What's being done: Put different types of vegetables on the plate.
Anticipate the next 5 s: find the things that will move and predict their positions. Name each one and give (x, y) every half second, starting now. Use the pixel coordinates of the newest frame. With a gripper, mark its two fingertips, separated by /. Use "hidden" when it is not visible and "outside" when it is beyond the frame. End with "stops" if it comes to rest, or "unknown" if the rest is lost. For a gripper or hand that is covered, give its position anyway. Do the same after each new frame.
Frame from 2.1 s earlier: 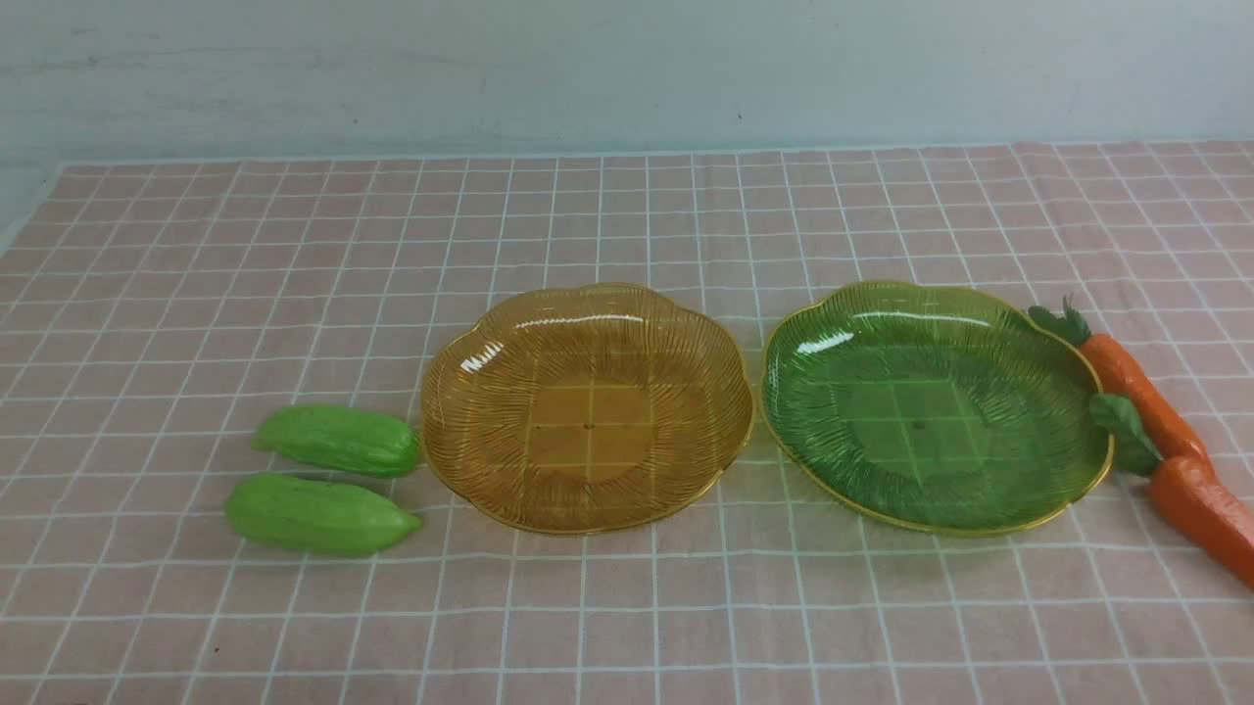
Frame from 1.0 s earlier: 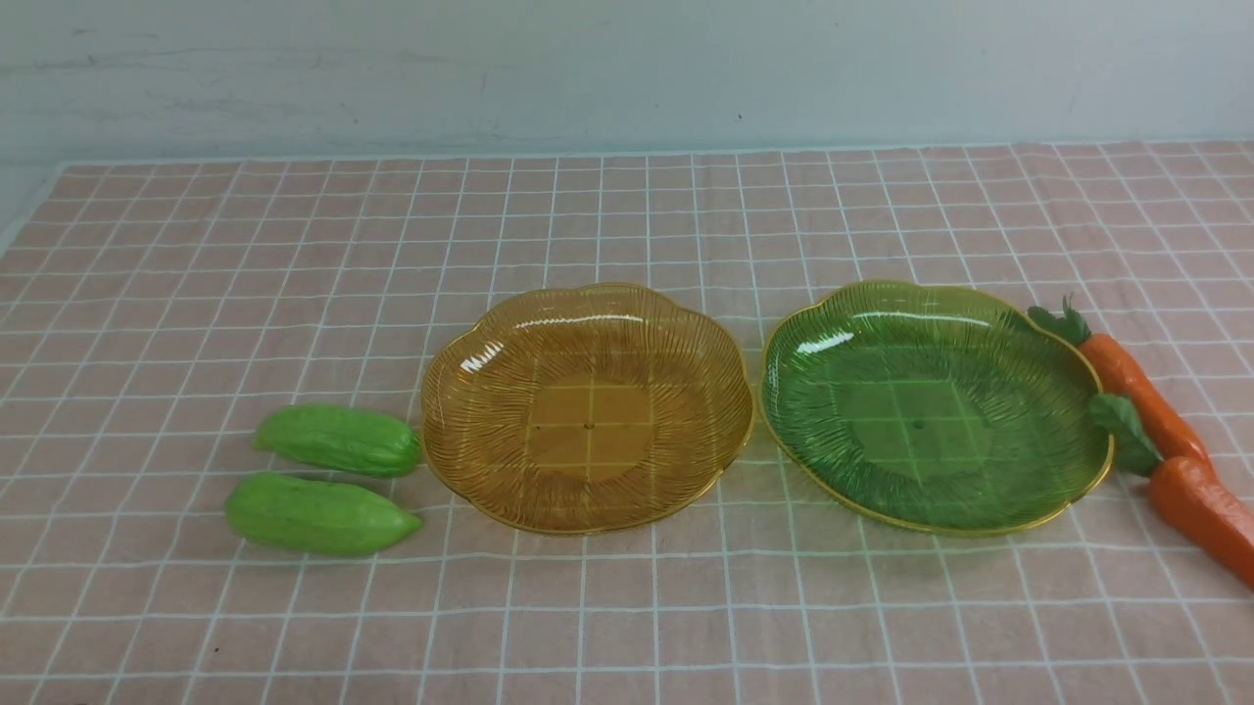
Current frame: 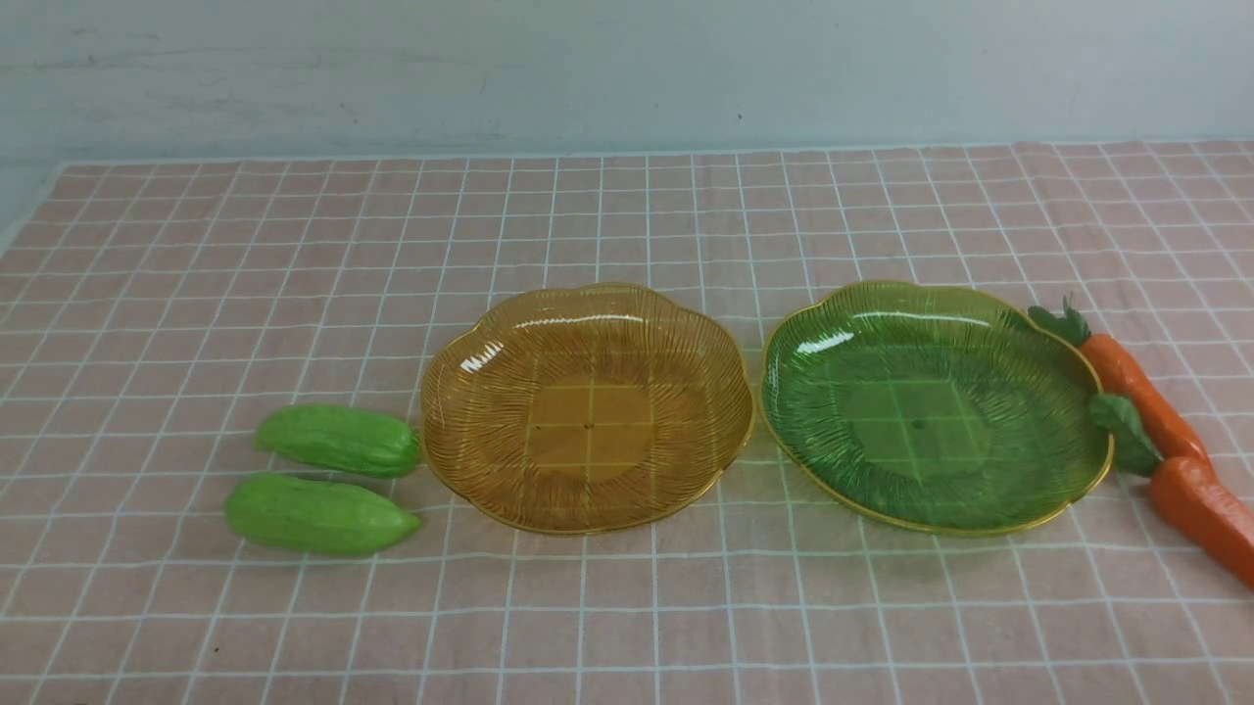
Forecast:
orange carrot: (1191, 499) (1191, 499) (1191, 499) (1194, 499) (1209, 486) (1094, 398) (953, 353) (944, 419) stops
orange carrot: (1131, 390) (1131, 390) (1131, 390) (1131, 390) (1134, 390) (1141, 395) (1144, 400) (1144, 400) (1144, 400) (1083, 372) (982, 325)
right gripper: outside outside (1216, 494)/(1252, 470) (1194, 472)/(1252, 451) (1215, 561)/(1252, 519) (1096, 453)/(1133, 423) (954, 368)/(1019, 347) (1053, 393)/(1140, 371) (1160, 437)/(1236, 422) (1102, 435)/(1159, 427) (1011, 382)/(1060, 384)

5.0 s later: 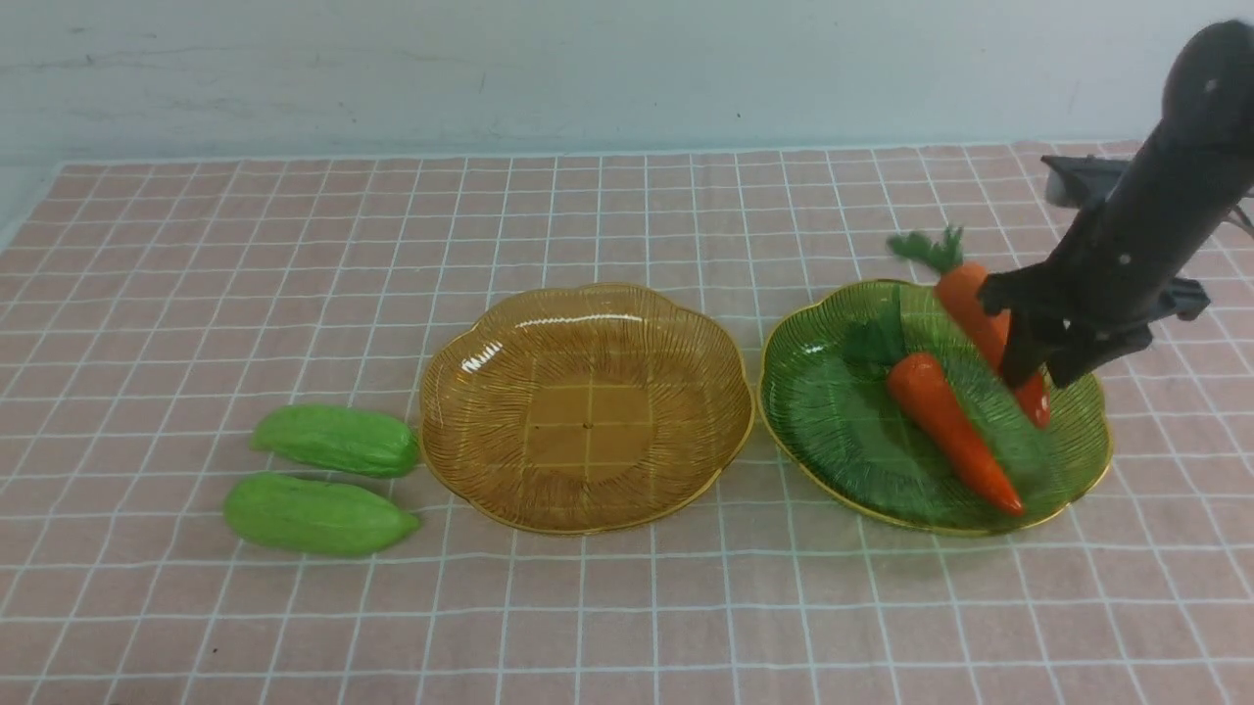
orange carrot: (982, 325) (962, 354) stops
green gourd: (319, 515) (319, 515) (319, 515) (319, 515) (319, 514) (334, 502) (417, 457) (501, 412) (507, 409) (506, 417) (505, 419)
green gourd: (339, 439) (339, 439) (339, 439) (339, 439) (338, 439) (335, 441) (335, 441) (335, 441) (335, 441) (335, 441) (366, 409)
left gripper: outside outside outside (244, 572)/(306, 522) (260, 552)/(336, 476) (295, 525)/(356, 475) (377, 468)/(442, 433) (460, 411)/(528, 390) (392, 404)/(476, 372) (294, 454)/(372, 400) (317, 424)/(394, 389)
right gripper: (1011, 382)/(1060, 384) (1023, 392)/(1127, 396) (1023, 378)/(1128, 382) (1014, 375)/(1118, 382) (1006, 373)/(1110, 382) (1001, 372)/(1103, 382) stops

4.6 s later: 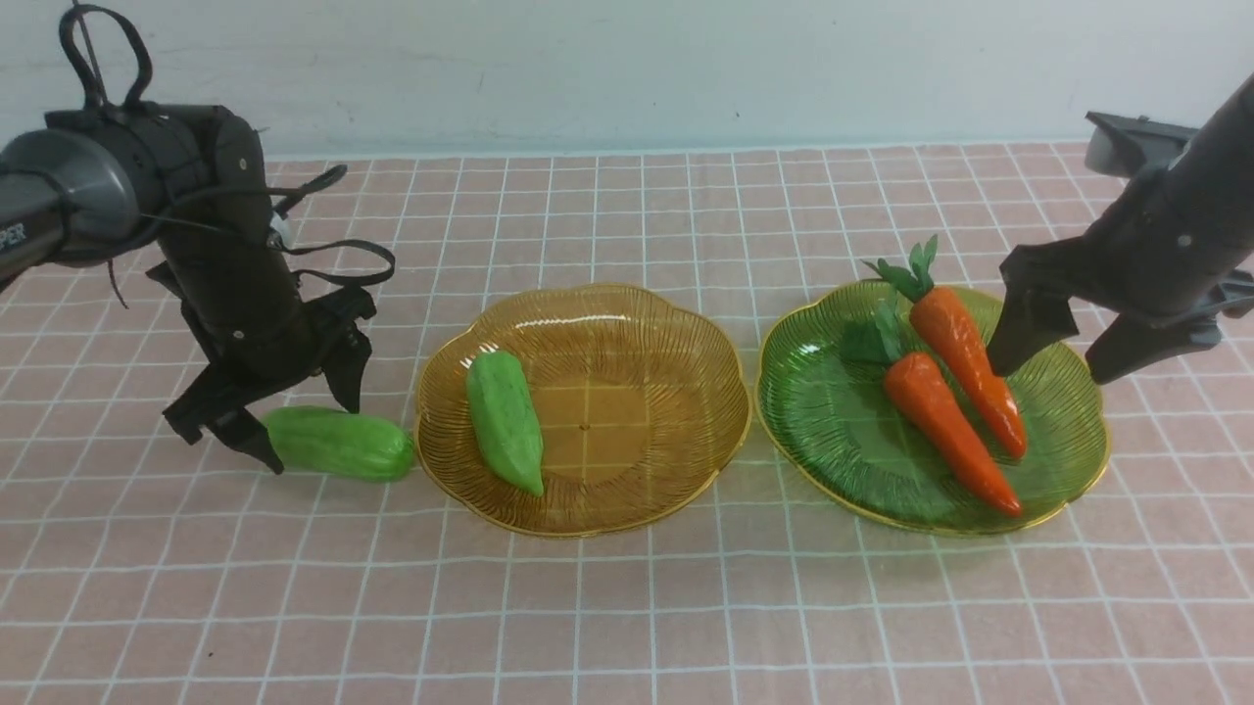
green gourd: (335, 441) (378, 398) (437, 358) (536, 385) (598, 413) (602, 413) (607, 413) stops
left gripper: (278, 470)/(355, 411) (331, 407)/(408, 381) (401, 347)/(479, 351) (480, 341)/(560, 346) (520, 336)/(601, 342) (532, 331)/(585, 334) (544, 326)/(570, 326) (551, 323)/(562, 321) outside outside outside

